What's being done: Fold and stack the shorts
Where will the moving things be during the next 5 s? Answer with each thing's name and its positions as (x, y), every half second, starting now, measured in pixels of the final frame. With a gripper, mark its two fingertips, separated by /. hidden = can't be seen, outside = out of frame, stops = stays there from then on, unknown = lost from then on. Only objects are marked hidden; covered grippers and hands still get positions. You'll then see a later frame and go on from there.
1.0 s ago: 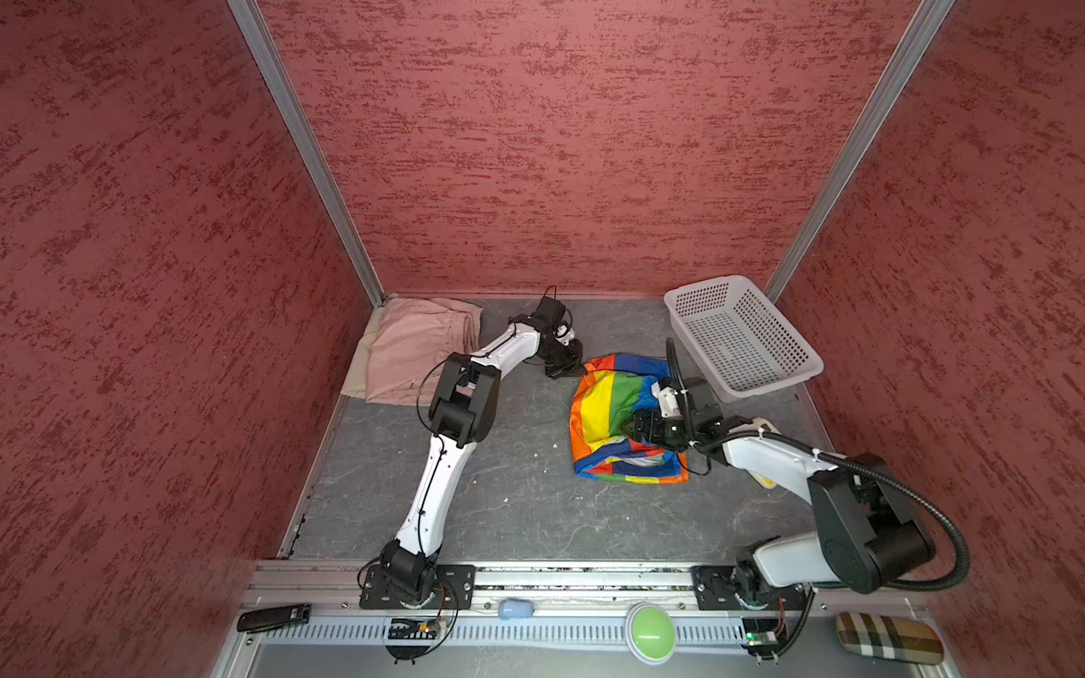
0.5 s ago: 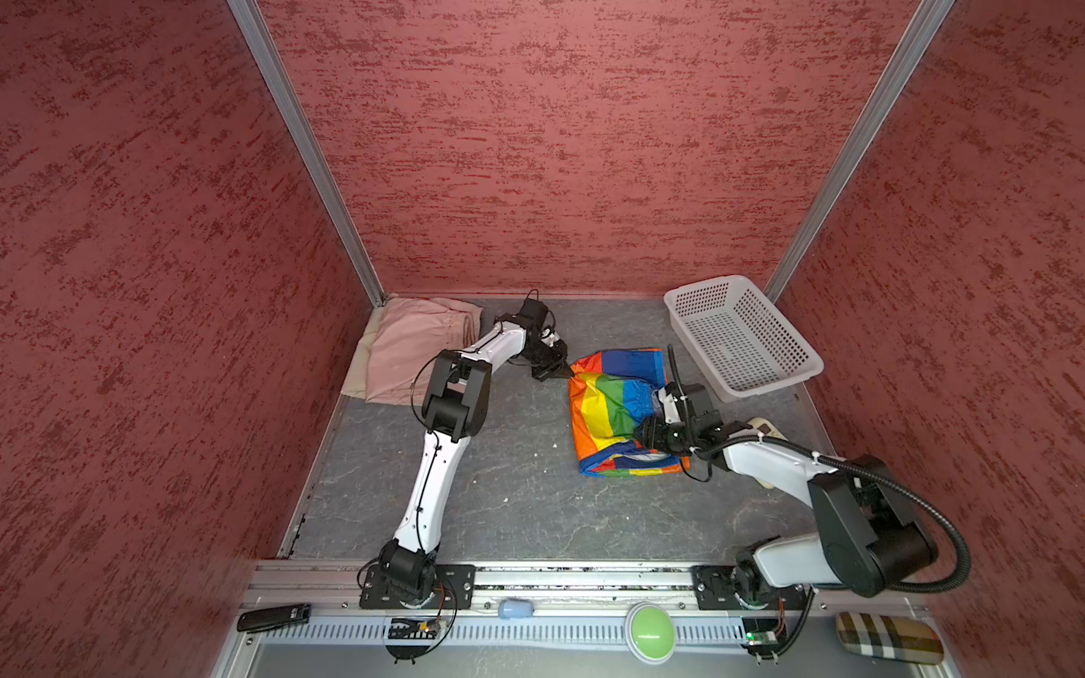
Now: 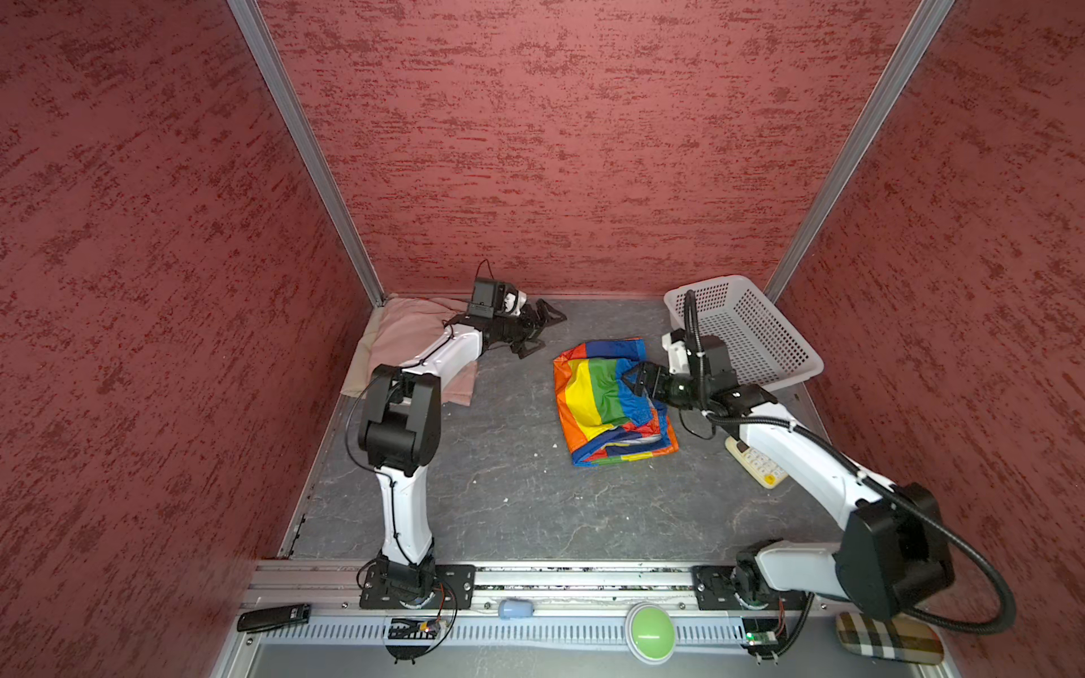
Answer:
rainbow striped shorts: (612, 402) (615, 402) (617, 399) (620, 395) (622, 392) (619, 388) (615, 384) (612, 380) (612, 380) (599, 371) (544, 352)
robot's left gripper: (546, 344)/(566, 319) (592, 395)/(600, 365) (587, 424)/(597, 396) (589, 355)/(599, 328) (595, 370)/(609, 343) (586, 354)/(601, 329) (558, 327)/(581, 307) (544, 383)/(574, 370) (562, 383)/(576, 379) (564, 367)/(565, 367) (515, 326)/(516, 327)
robot's right gripper: (621, 377)/(652, 388) (588, 359)/(608, 377) (610, 341)/(626, 358) (630, 342)/(647, 356) (628, 394)/(646, 412) (633, 409)/(653, 424) (649, 370)/(674, 382) (645, 376)/(669, 391) (650, 375)/(675, 390) (652, 377)/(676, 392) (624, 367)/(648, 377)

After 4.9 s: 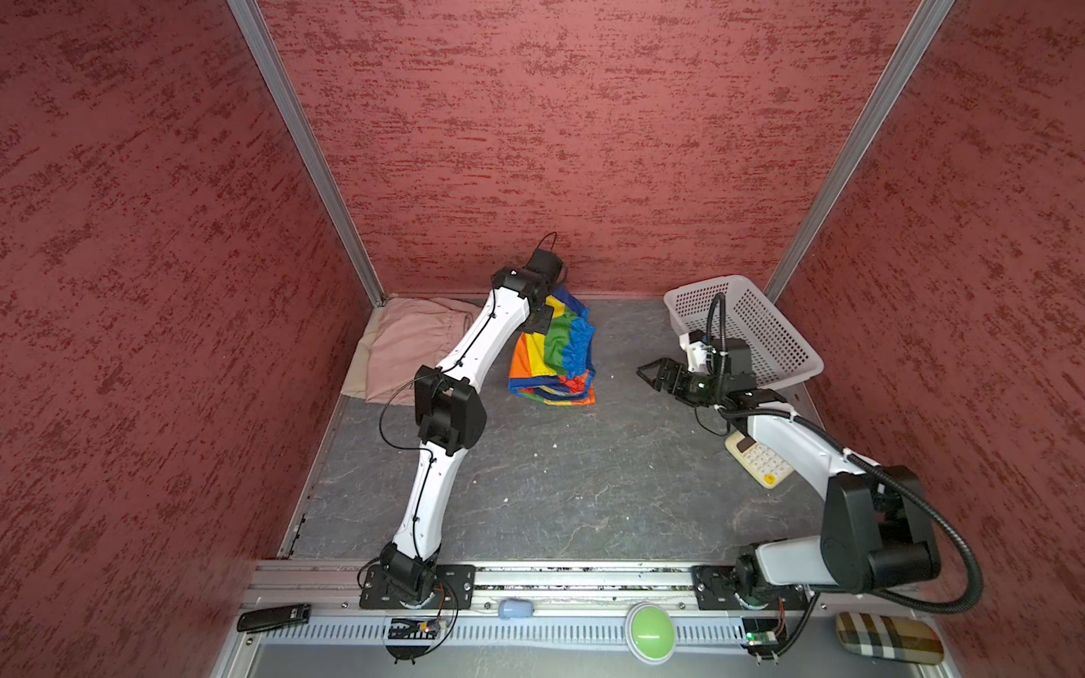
rainbow striped shorts: (553, 351) (507, 354) (471, 332) (444, 319) (432, 334) stops
robot's left gripper: (526, 326)/(527, 326) (482, 315)/(483, 316) (443, 293)/(444, 294) (411, 292)/(412, 293) (392, 316)/(393, 316) (372, 310)/(412, 310) (377, 282)/(424, 278) (402, 389)/(442, 378) (423, 382)/(461, 378) stops
robot's right gripper: (637, 371)/(661, 383) (584, 360)/(608, 368) (569, 346)/(592, 353) (561, 339)/(584, 346) (552, 343)/(576, 350) (559, 347)/(587, 351) (698, 320)/(741, 332) (725, 385)/(770, 398) (724, 383)/(769, 394) (711, 387)/(754, 396) (719, 374)/(761, 385)

